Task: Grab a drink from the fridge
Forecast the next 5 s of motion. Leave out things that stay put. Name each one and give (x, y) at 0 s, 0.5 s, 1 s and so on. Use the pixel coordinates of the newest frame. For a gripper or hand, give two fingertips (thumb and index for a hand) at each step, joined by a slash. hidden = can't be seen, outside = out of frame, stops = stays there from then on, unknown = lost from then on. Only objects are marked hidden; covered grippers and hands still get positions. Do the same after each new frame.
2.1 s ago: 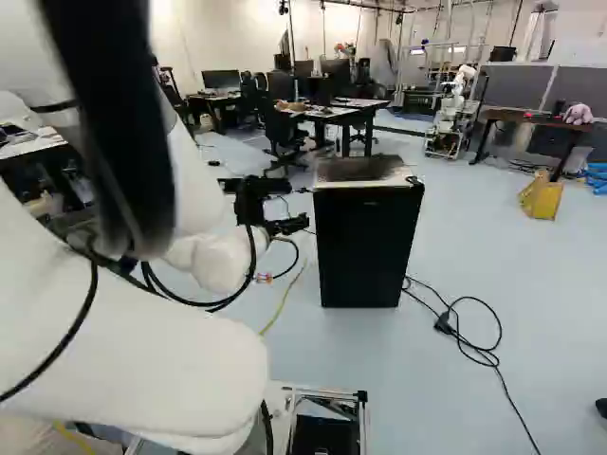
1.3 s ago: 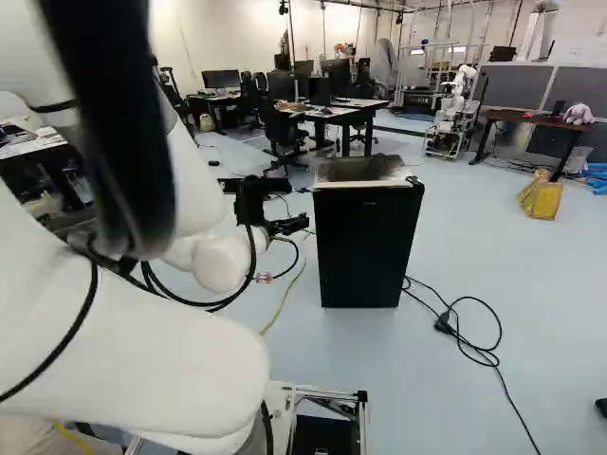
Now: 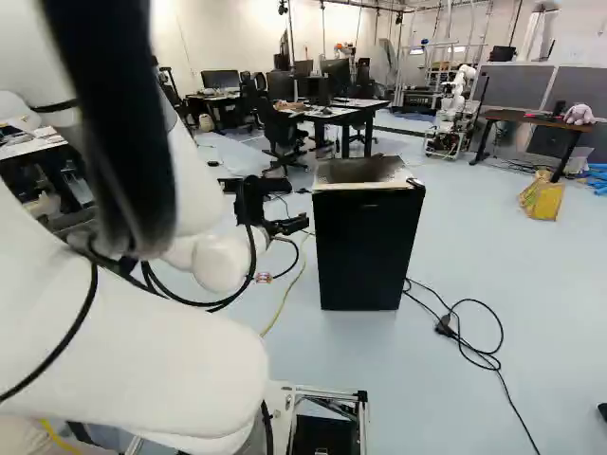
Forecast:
black gripper with orange tips: (308, 220)/(289, 187) (308, 219)/(289, 186) (308, 219)/(289, 186) (307, 218)/(288, 186) (305, 210)/(287, 179) (303, 210)/(285, 181) (308, 213)/(274, 195) (314, 215)/(281, 200) (321, 217)/(289, 202) (326, 220)/(299, 205) (328, 223)/(305, 206)
hand on the left: outside outside outside (39, 392)/(46, 413) (40, 391)/(55, 405) stops

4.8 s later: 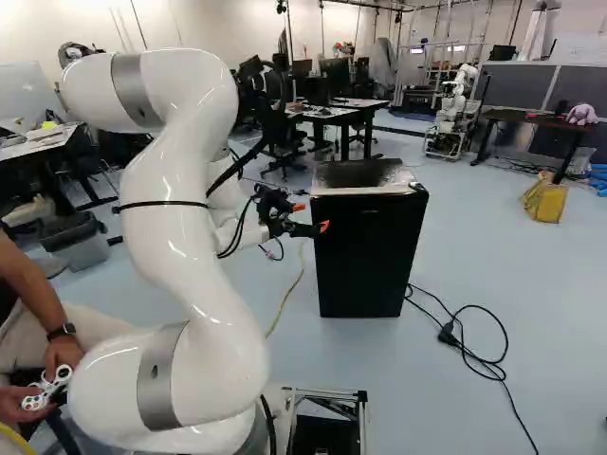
black mini fridge door: (366, 255) (366, 255) (366, 255) (366, 255) (366, 255) (366, 256) (367, 258) (368, 263) (370, 268) (372, 271) (373, 274)
black gripper with orange tips: (328, 223)/(304, 206) (328, 223)/(305, 206) (328, 221)/(305, 204) (330, 219)/(307, 202) (332, 218)/(309, 200) (335, 219)/(313, 200) (339, 221)/(317, 202) (342, 227)/(319, 209) (345, 235)/(321, 217) (350, 242)/(324, 223) (359, 250)/(333, 231)
hand on the right: (49, 380)/(74, 373) (49, 381)/(74, 373) (46, 381)/(74, 373) (44, 381)/(74, 373) (42, 380)/(73, 373) (41, 380)/(73, 373) stops

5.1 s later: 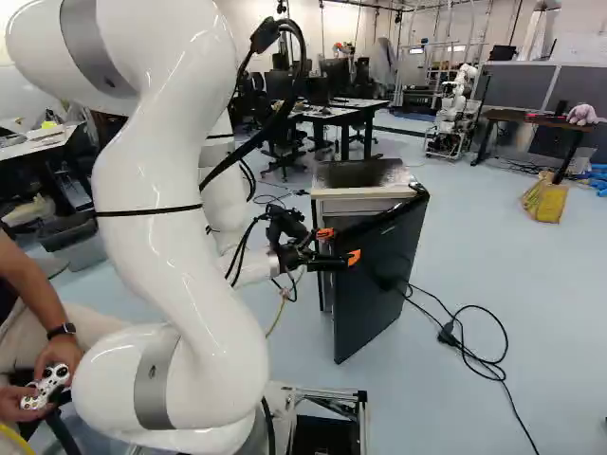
black mini fridge door: (374, 274) (377, 277) (384, 282) (390, 286) (401, 291) (414, 294) (426, 296) (439, 296) (450, 296) stops
black gripper with orange tips: (360, 252)/(335, 232) (371, 263)/(343, 239) (388, 277)/(360, 248) (406, 292)/(379, 257) (426, 308)/(401, 266) (452, 319)/(428, 271) (477, 325)/(454, 274) (502, 331)/(482, 277) (523, 337)/(506, 280) (520, 335)/(497, 279) (506, 327)/(475, 275)

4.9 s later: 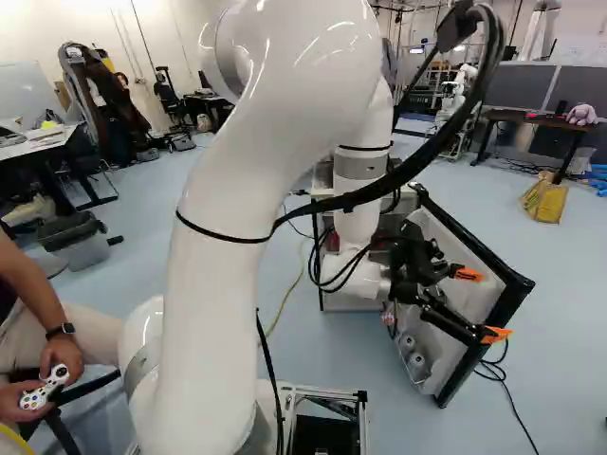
black gripper with orange tips: (512, 332)/(483, 278) (479, 306)/(442, 262) (449, 286)/(410, 250) (424, 275)/(390, 244) (399, 263)/(369, 237) (378, 259)/(348, 237) (371, 255)/(339, 236) (370, 249)/(338, 235) (370, 244)/(337, 234) (372, 240)/(339, 233) (372, 238)/(340, 233)

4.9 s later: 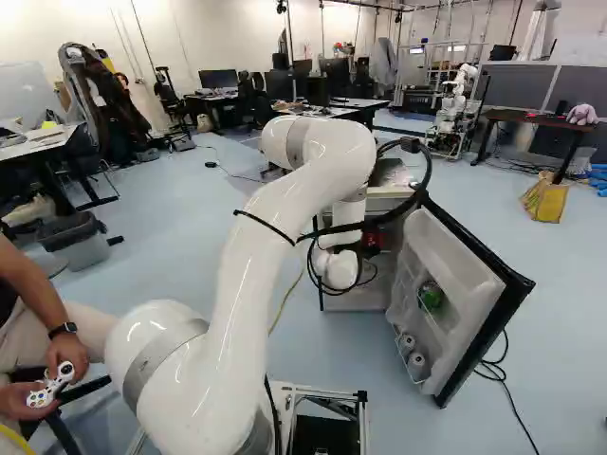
hand on the left: (46, 385)/(59, 402) (51, 380)/(63, 398) stops
hand on the right: (52, 376)/(75, 379) (57, 371)/(79, 375) (61, 367)/(82, 373) (60, 368)/(82, 373) (67, 364)/(82, 373) (74, 361)/(82, 373) (74, 361)/(82, 373) (63, 366)/(82, 373) stops

